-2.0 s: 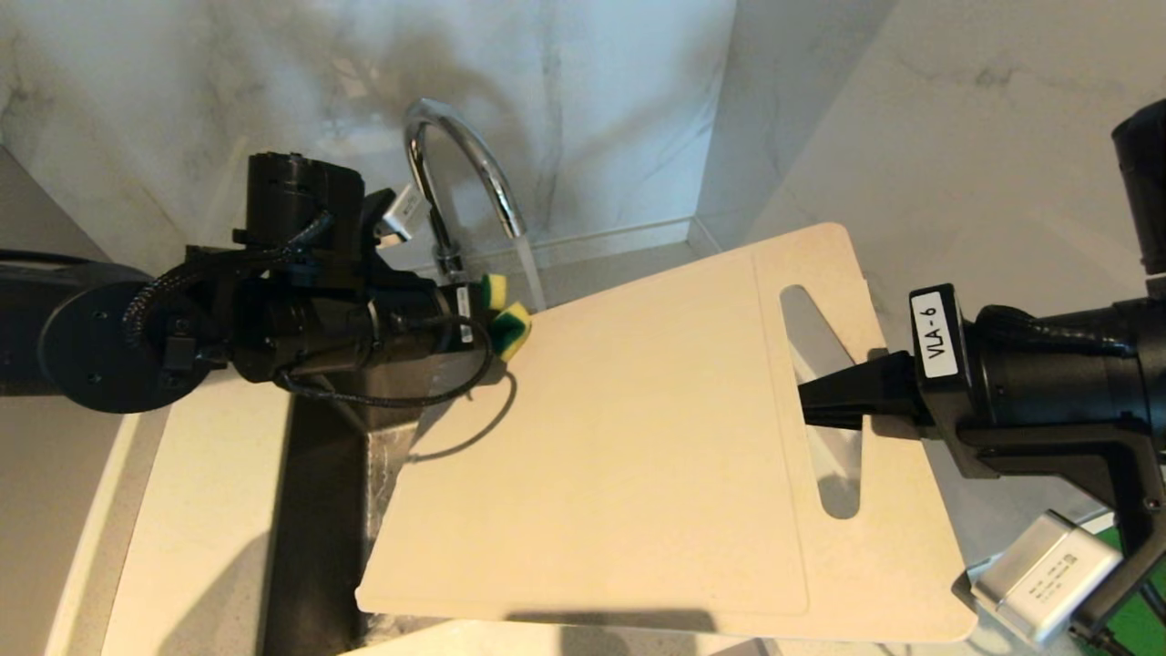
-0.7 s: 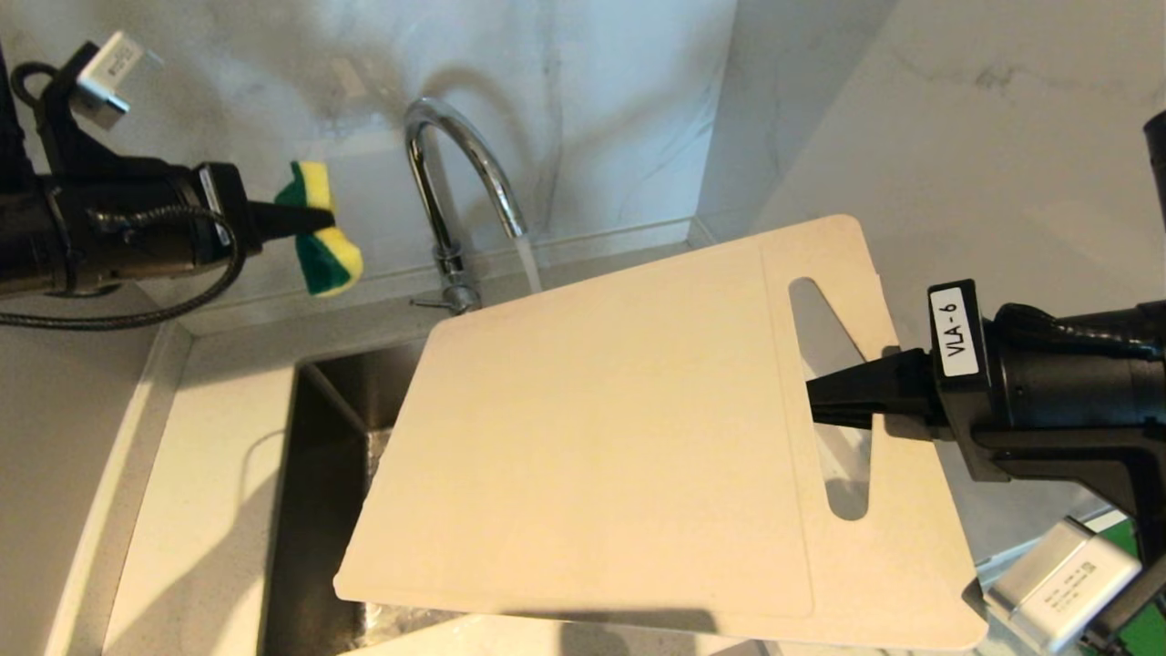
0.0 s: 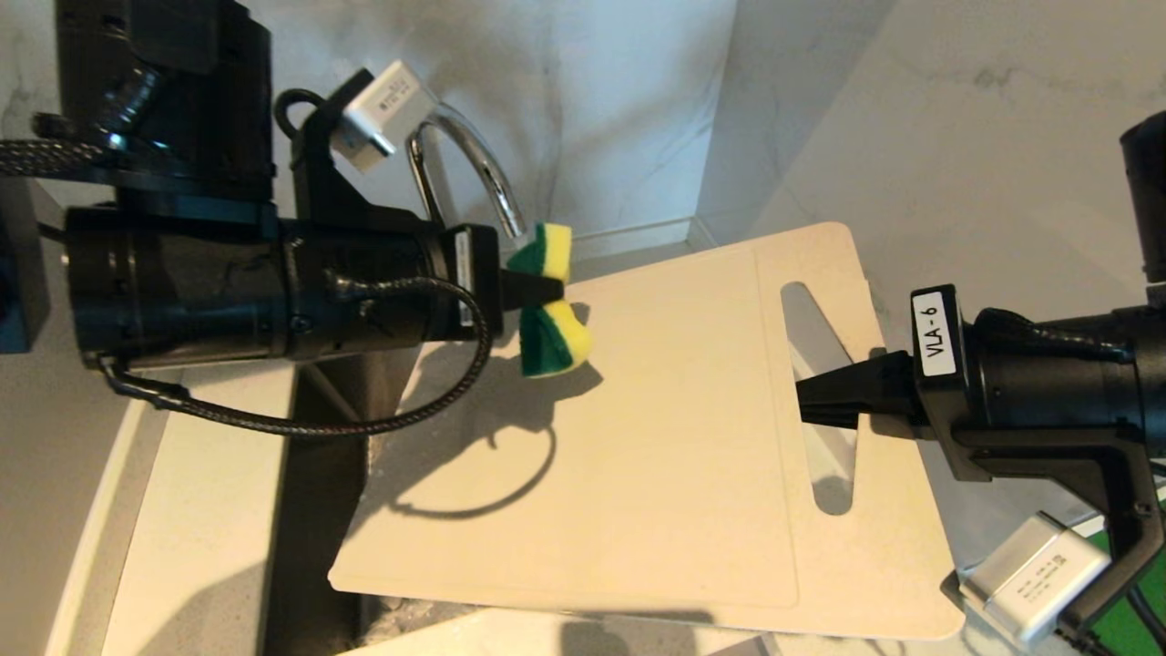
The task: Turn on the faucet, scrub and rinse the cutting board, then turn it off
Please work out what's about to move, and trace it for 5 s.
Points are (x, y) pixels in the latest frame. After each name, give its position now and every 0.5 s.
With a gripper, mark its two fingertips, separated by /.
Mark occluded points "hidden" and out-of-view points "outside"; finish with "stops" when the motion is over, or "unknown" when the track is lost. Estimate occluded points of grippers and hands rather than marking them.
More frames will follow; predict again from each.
yellow and green sponge: (548, 302) (561, 359) (496, 381) (392, 400) (304, 404) (318, 317) (390, 368) (462, 419) (515, 466) (444, 489) (379, 507)
robot's left gripper: (554, 295)/(556, 295) (562, 359)/(564, 359) (494, 382)/(496, 382) (398, 430)/(400, 430) (302, 400)/(304, 400) (334, 307)/(335, 307) (521, 377)/(524, 378) (549, 442)/(552, 443) (520, 460)/(522, 461) (454, 501)/(456, 502) (377, 498)/(379, 499)

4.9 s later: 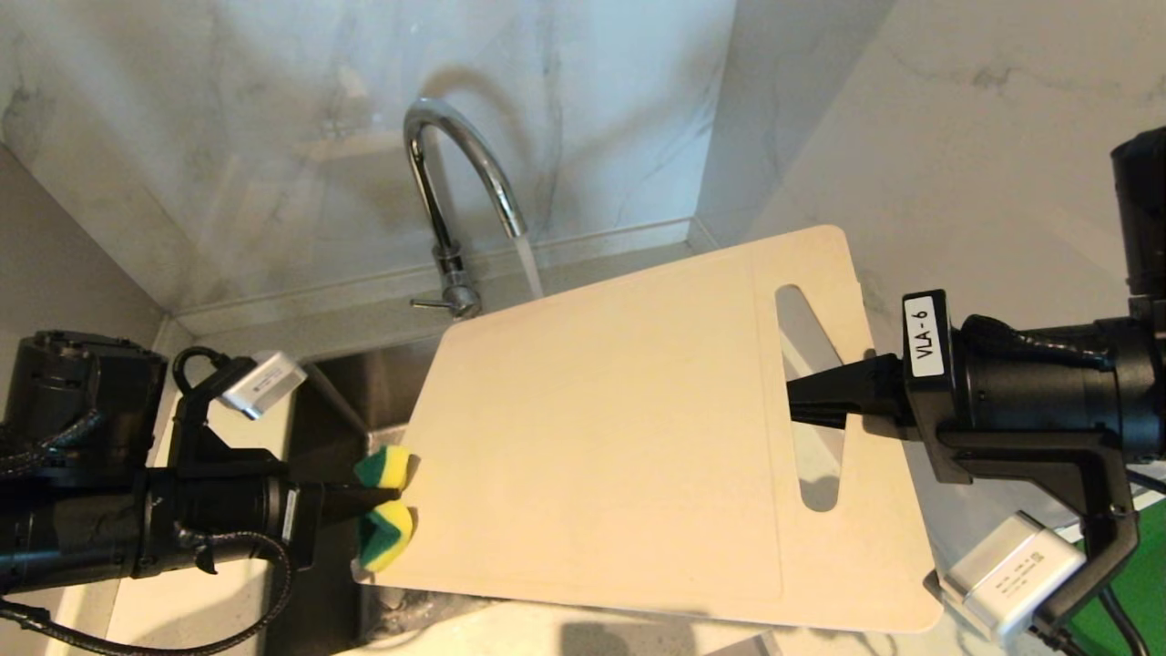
beige cutting board: (654, 439) (647, 430) (639, 419) (645, 414) (649, 412) (648, 386) (647, 361) (644, 370) (647, 395) (635, 390) (601, 357)
yellow and green sponge: (383, 508) (353, 497) (339, 443) (277, 337) (197, 255) (195, 291) (193, 327) (208, 335) (207, 334) (206, 322) (209, 320)
robot's left gripper: (386, 500)/(387, 500) (347, 494)/(348, 495) (345, 435)/(346, 435) (285, 329)/(286, 328) (209, 252)/(210, 251) (189, 331)/(191, 331) (199, 324)/(201, 323) (220, 328)/(222, 328) (219, 328)/(221, 328) (218, 315)/(220, 314) (220, 311)/(222, 310)
robot's right gripper: (776, 406)/(771, 398) (770, 399)/(765, 392) (773, 396)/(768, 388) (781, 390)/(777, 382) (785, 389)/(781, 382) (777, 381)/(772, 374) (765, 351)/(761, 344) (753, 364)/(748, 357) (750, 383)/(745, 377) (735, 380)/(730, 374) (698, 336)/(693, 331)

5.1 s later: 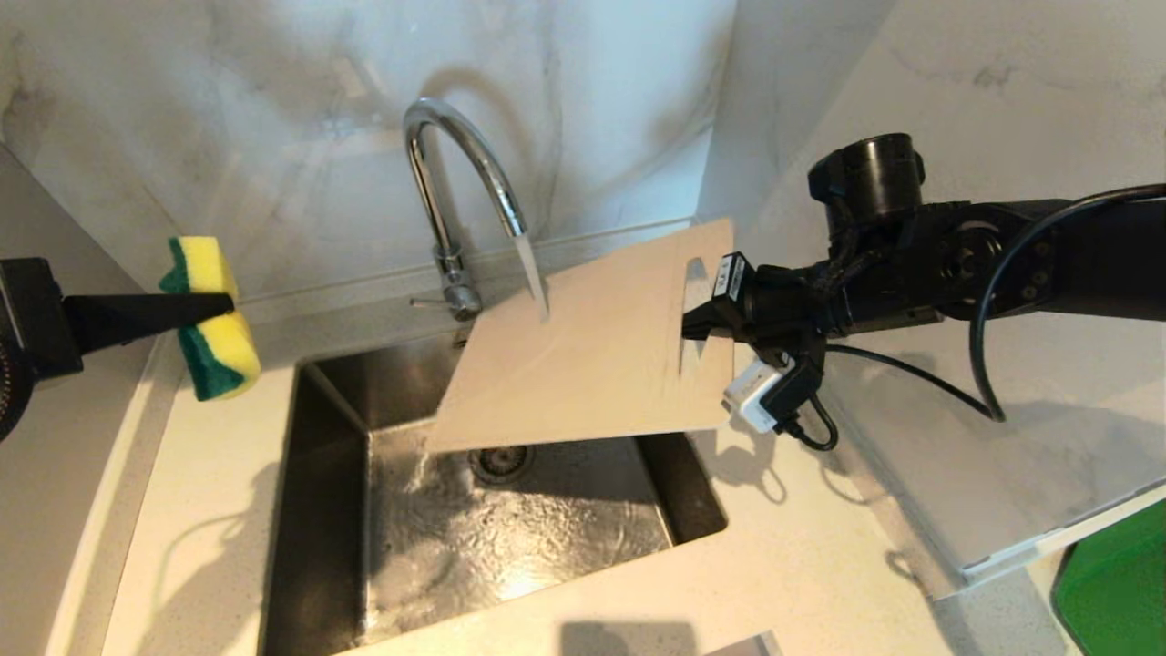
beige cutting board: (592, 348) (567, 363) (566, 371) (583, 394) (603, 420) (601, 457) (583, 501) (589, 514) (599, 510) (599, 506) (597, 499)
yellow and green sponge: (210, 319) (215, 326) (215, 326) (224, 327) (235, 328) (285, 313) (406, 284) (520, 278) (554, 315) (466, 369) (367, 404)
robot's left gripper: (222, 312)/(223, 311) (226, 320)/(227, 319) (228, 320)/(229, 319) (228, 317)/(229, 316) (247, 324)/(248, 324) (288, 307)/(289, 306) (412, 280)/(414, 279) (529, 269)/(531, 269) (556, 319)/(558, 319) (471, 359)/(472, 359) (365, 406)/(366, 406)
robot's right gripper: (682, 333)/(677, 328) (642, 345)/(637, 341) (652, 351)/(647, 347) (683, 375)/(677, 370) (720, 380)/(714, 374) (731, 414)/(725, 407) (713, 452)/(707, 446) (740, 468)/(733, 462) stops

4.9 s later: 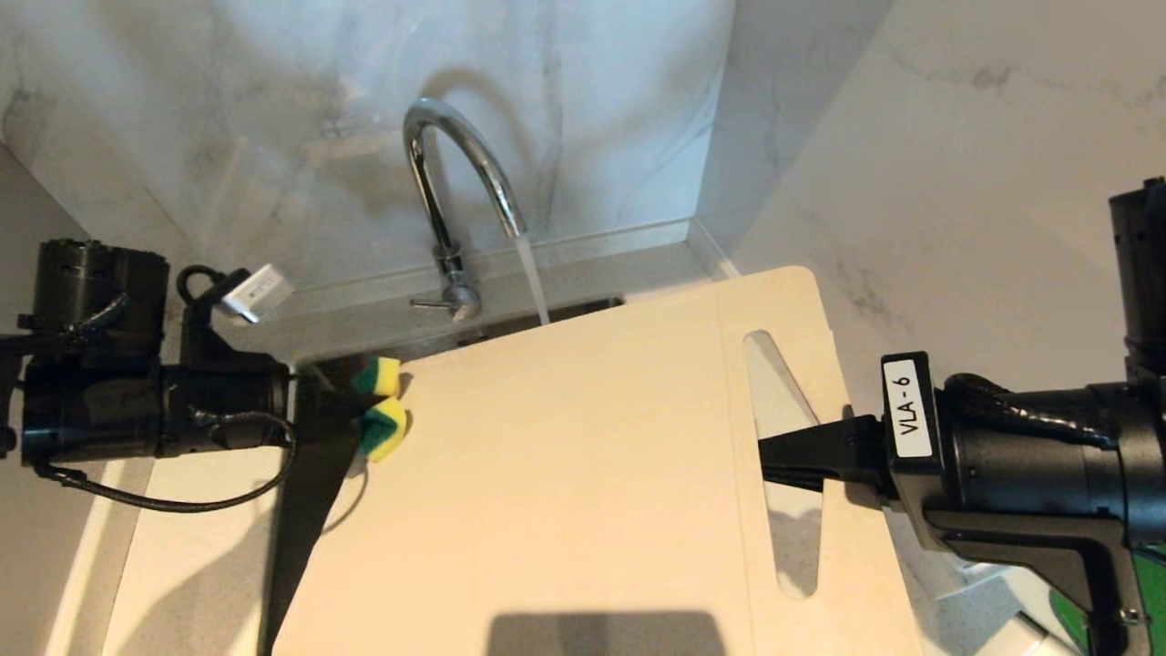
beige cutting board: (598, 501) (596, 486) (594, 488) (591, 485) (609, 493) (617, 485) (613, 467) (612, 465) (612, 465) (617, 465) (624, 464)
yellow and green sponge: (377, 408) (299, 379) (309, 243) (508, 297) (595, 389) (550, 421) (441, 429) (333, 436) (282, 406) (311, 323) (516, 429)
robot's left gripper: (381, 408)/(383, 408) (298, 378)/(299, 378) (303, 232)/(304, 231) (522, 282)/(524, 281) (618, 398)/(620, 398) (554, 422)/(557, 423) (453, 427)/(454, 428) (329, 446)/(330, 446) (289, 401)/(290, 401) (316, 309)/(317, 308) (552, 415)/(555, 416)
robot's right gripper: (746, 463)/(740, 456) (745, 456)/(739, 449) (744, 461)/(739, 454) (745, 460)/(740, 453) (752, 458)/(747, 451) (751, 452)/(746, 445) (755, 433)/(750, 426) (756, 433)/(751, 426) (756, 435)/(751, 428) (760, 434)/(755, 427) (767, 431)/(763, 423)

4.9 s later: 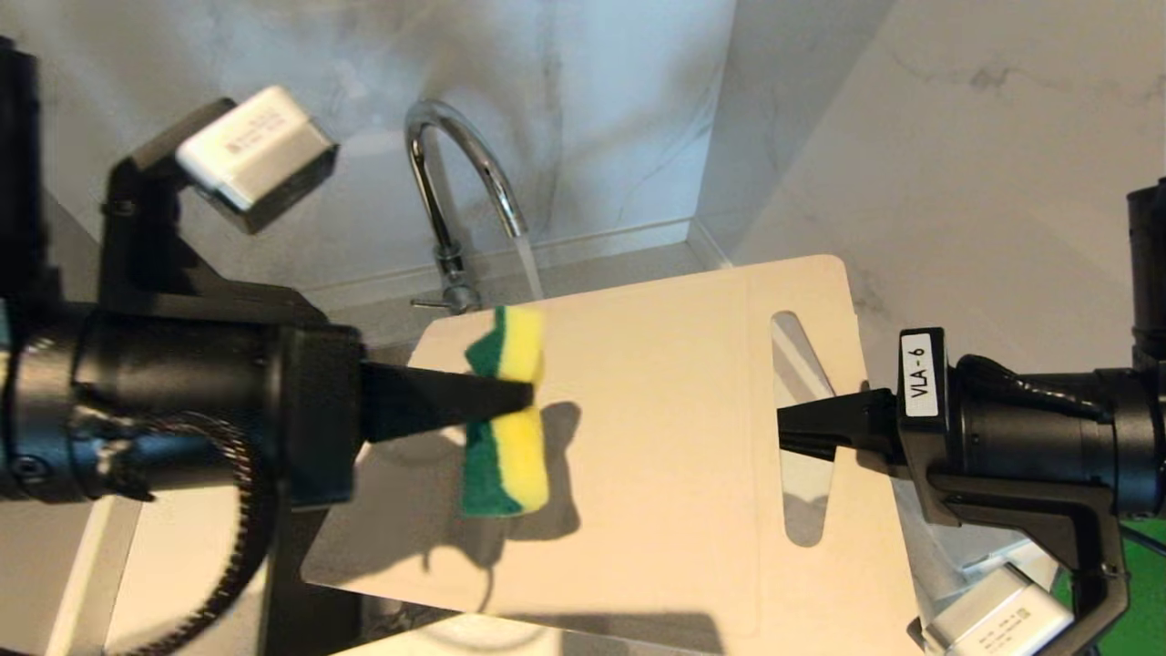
beige cutting board: (621, 465) (638, 459) (647, 457) (647, 451) (654, 451) (643, 446) (641, 460) (646, 485) (653, 503) stops
yellow and green sponge: (505, 412) (577, 534) (509, 557) (401, 554) (348, 524) (317, 471) (372, 403) (467, 330) (566, 337) (514, 341) (432, 339)
robot's left gripper: (521, 407)/(523, 408) (591, 533)/(594, 535) (514, 552)/(516, 554) (405, 549)/(407, 551) (352, 511)/(353, 512) (319, 479)/(320, 480) (319, 356)/(320, 356) (457, 309)/(458, 308) (577, 332)/(579, 332) (523, 347)/(525, 346) (420, 362)/(421, 362)
robot's right gripper: (765, 432)/(761, 424) (772, 428)/(768, 420) (775, 428)/(770, 421) (778, 424)/(774, 417) (781, 423)/(777, 415) (780, 422)/(776, 414) (786, 430)/(782, 422) (798, 460)/(794, 453) (808, 485)/(804, 477) (809, 488)/(805, 481) (808, 471)/(805, 463)

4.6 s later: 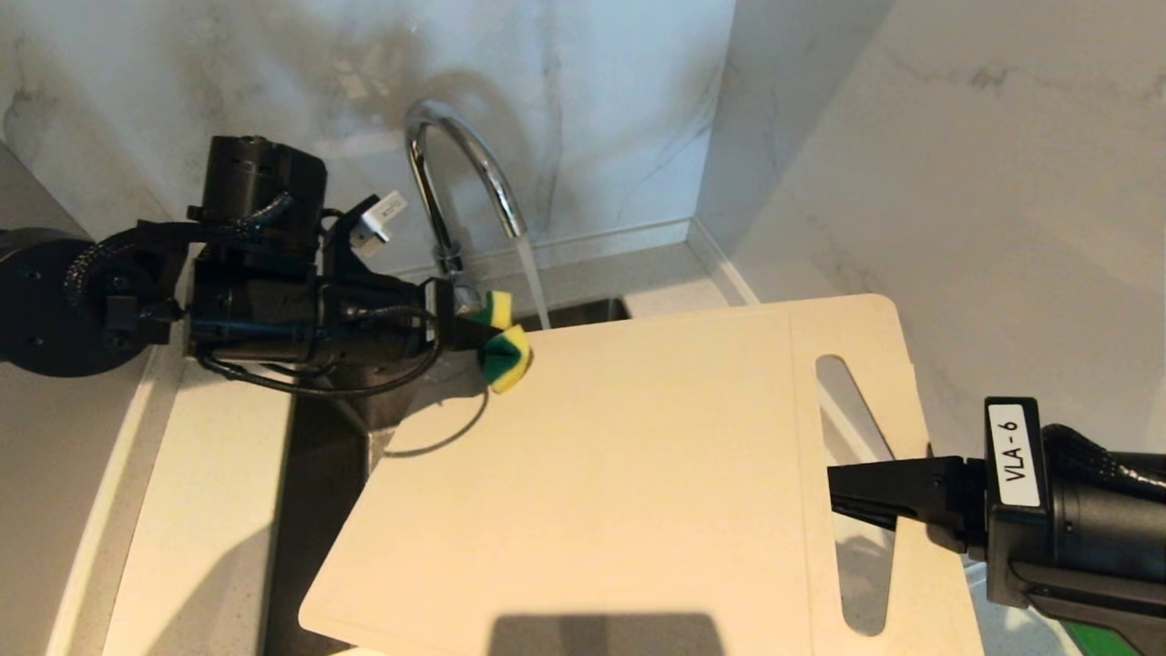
beige cutting board: (654, 507) (651, 497) (649, 487) (647, 487) (643, 490) (653, 489) (649, 485) (650, 478) (654, 466) (659, 453) (659, 449)
yellow and green sponge: (499, 341) (415, 338) (332, 335) (361, 292) (426, 457) (383, 482) (304, 479) (229, 375) (183, 388) (150, 460) (135, 556)
robot's left gripper: (498, 345)/(500, 344) (402, 364)/(403, 363) (337, 333)/(338, 332) (372, 281)/(373, 280) (438, 449)/(439, 450) (395, 474)/(396, 475) (312, 471)/(313, 471) (243, 375)/(244, 375) (158, 314)/(160, 313) (143, 434)/(145, 434) (142, 550)/(144, 550)
robot's right gripper: (809, 487)/(805, 479) (808, 471)/(805, 463) (808, 472)/(804, 465) (806, 473)/(802, 466) (804, 476)/(800, 469) (805, 472)/(802, 464) (806, 471)/(803, 463) (807, 465)/(804, 456) (813, 446)/(810, 437) (813, 435)/(811, 425) (814, 435)/(812, 426)

